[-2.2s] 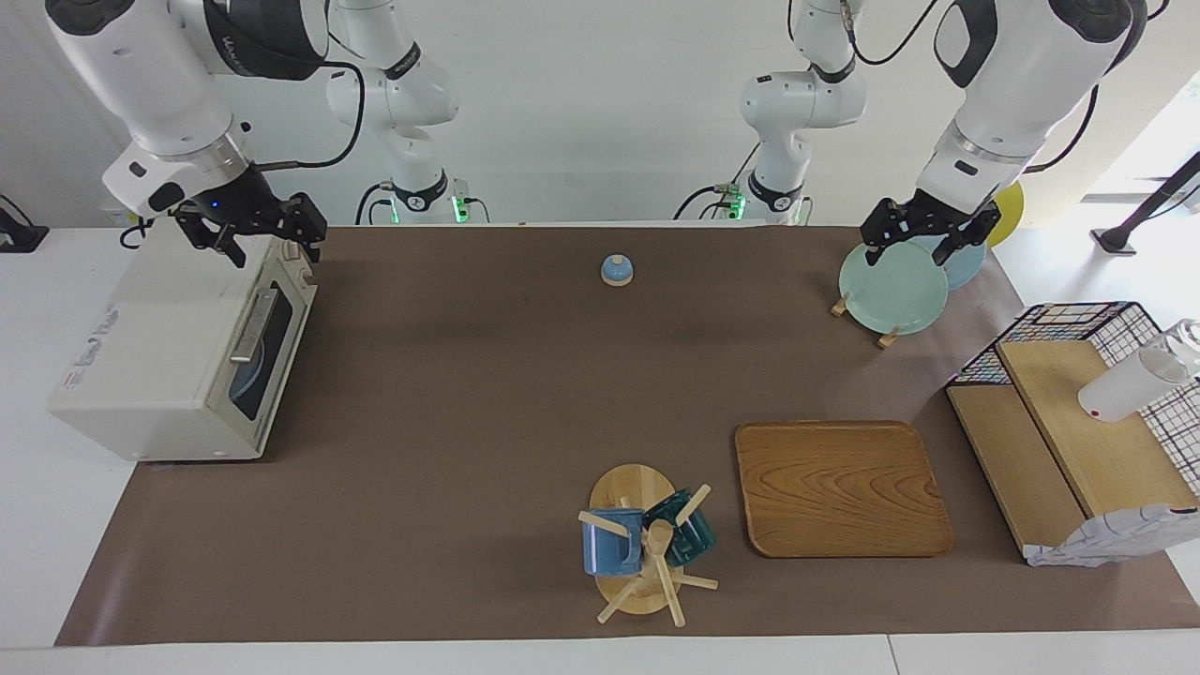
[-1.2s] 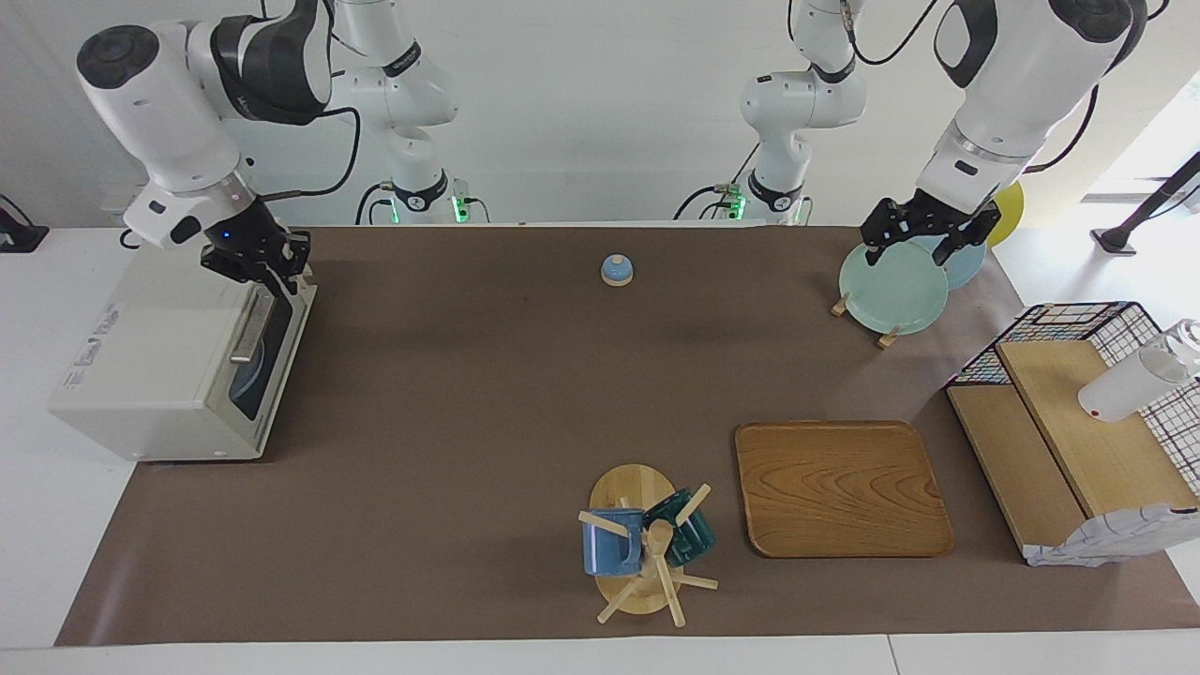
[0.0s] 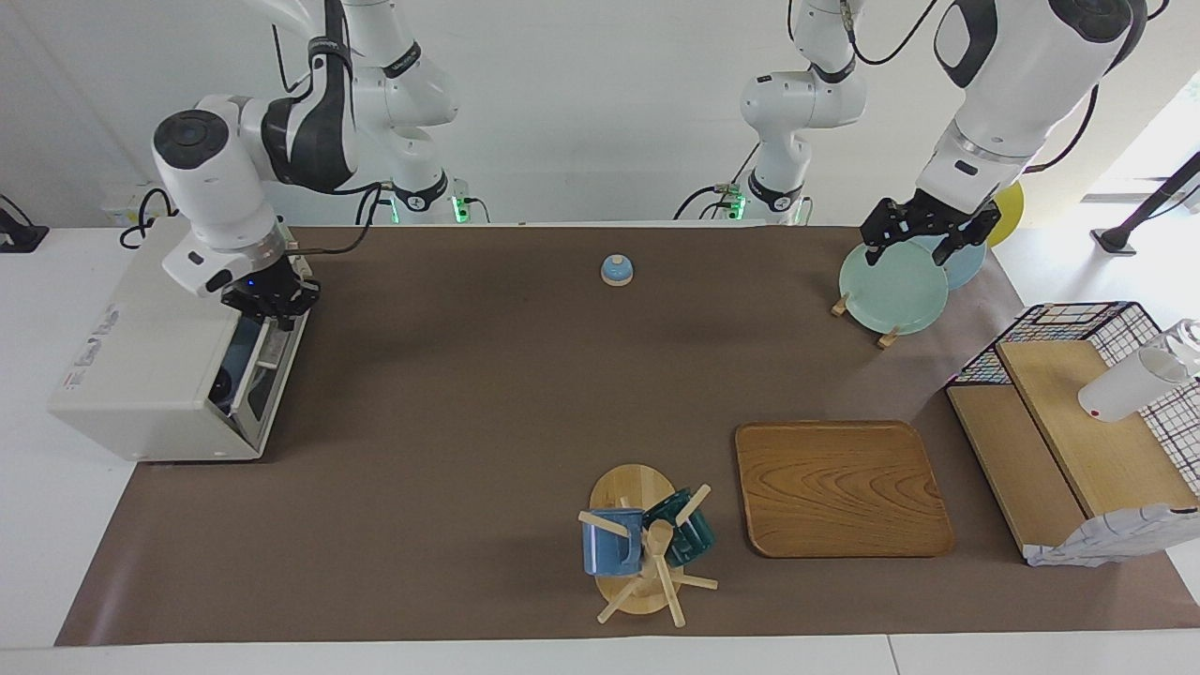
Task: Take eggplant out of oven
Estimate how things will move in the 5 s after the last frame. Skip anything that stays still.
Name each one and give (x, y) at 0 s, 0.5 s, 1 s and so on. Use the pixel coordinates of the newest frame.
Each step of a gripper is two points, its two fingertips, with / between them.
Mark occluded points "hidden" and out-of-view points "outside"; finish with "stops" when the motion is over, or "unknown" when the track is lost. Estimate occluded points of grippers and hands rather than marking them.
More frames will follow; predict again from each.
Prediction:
oven door: (274, 358) (311, 371) (326, 379) stops
light blue plate: (240, 366) (250, 367) (261, 367) (263, 368) (264, 369) (264, 369) (306, 365) (440, 358) (568, 361) (589, 367) (589, 367)
dark purple eggplant: (223, 369) (243, 365) (263, 362) (266, 363) (264, 366) (271, 366) (310, 362) (424, 356) (547, 357) (575, 363) (590, 366)
robot's right gripper: (289, 327)/(290, 327) (370, 371)/(370, 371) (381, 387)/(382, 387) (361, 369)/(372, 368) (313, 354)/(331, 353) (308, 355)/(327, 353) (325, 351)/(327, 351) (506, 331)/(507, 331) (632, 361)/(634, 361) (618, 361)/(639, 360) (458, 362)/(459, 362)

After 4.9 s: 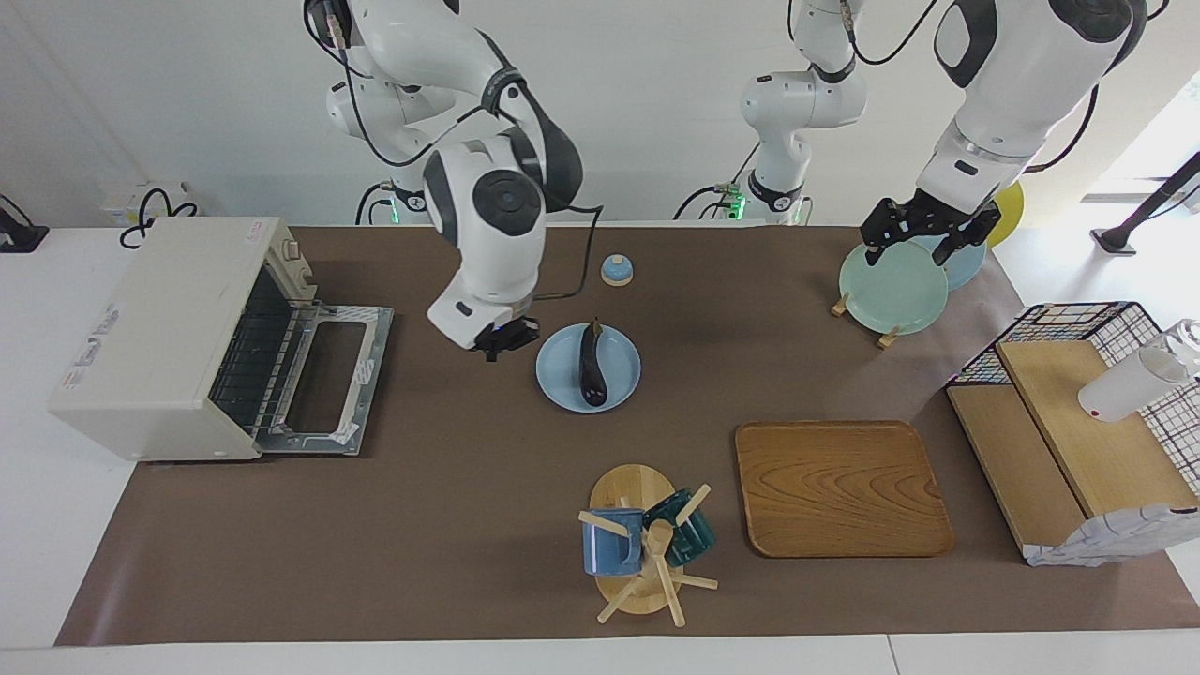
oven door: (326, 379) (326, 379) (326, 379) (319, 376) (281, 362) (267, 357) stops
dark purple eggplant: (591, 366) (587, 366) (585, 366) (585, 366) (585, 366) (585, 366) (585, 366) (597, 374) (699, 390) (832, 432) (847, 471)
robot's left gripper: (874, 260)/(937, 259) (867, 256)/(930, 255) (789, 256)/(852, 258) (625, 331)/(680, 337) (575, 367)/(625, 376) (557, 362)/(606, 372) (558, 365)/(601, 374) (577, 375)/(594, 378) (685, 379)/(704, 380) (823, 429)/(841, 428) (831, 470)/(848, 469)
robot's right gripper: (488, 358)/(492, 358) (416, 376)/(416, 376) (381, 382)/(382, 382) (378, 379)/(378, 379) (300, 332)/(300, 332) (261, 322)/(261, 322) (243, 291)/(282, 286) (235, 273)/(302, 266) (261, 259)/(329, 254) (243, 257)/(312, 254) (229, 255)/(297, 254)

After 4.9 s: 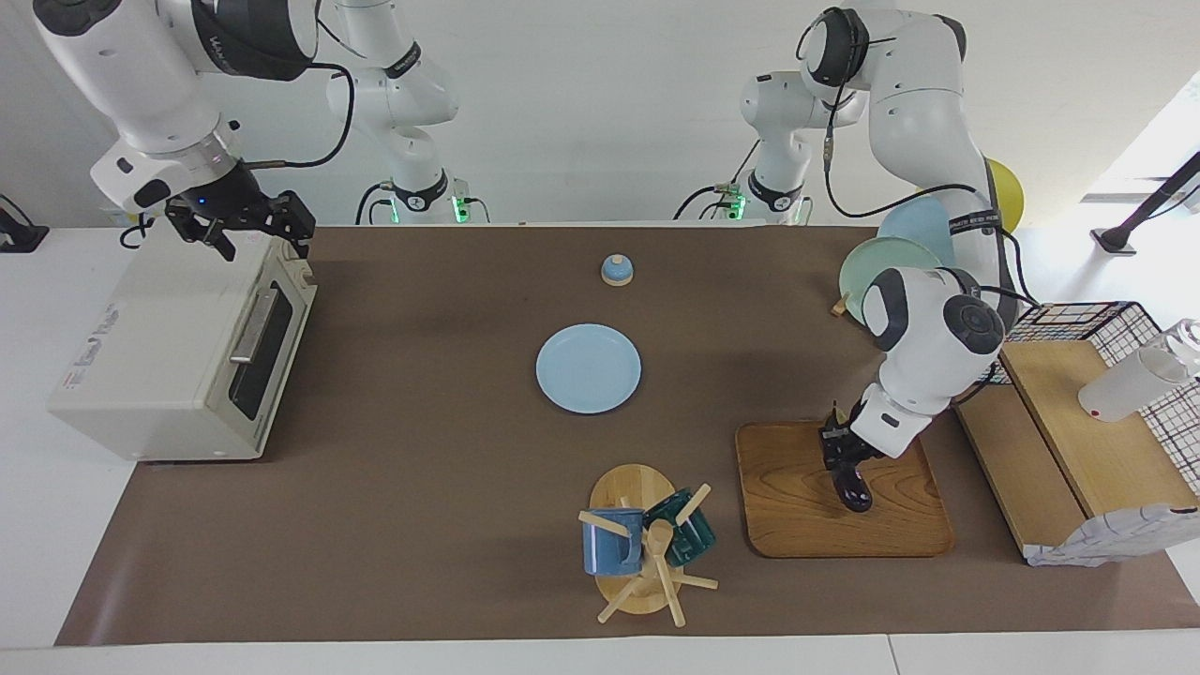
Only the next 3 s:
robot's left gripper: (832, 467)/(850, 467) (831, 472)/(849, 471) (830, 475)/(854, 474) (836, 466)/(890, 464) (869, 373)/(927, 370) (870, 284)/(929, 280) (864, 268)/(923, 264)

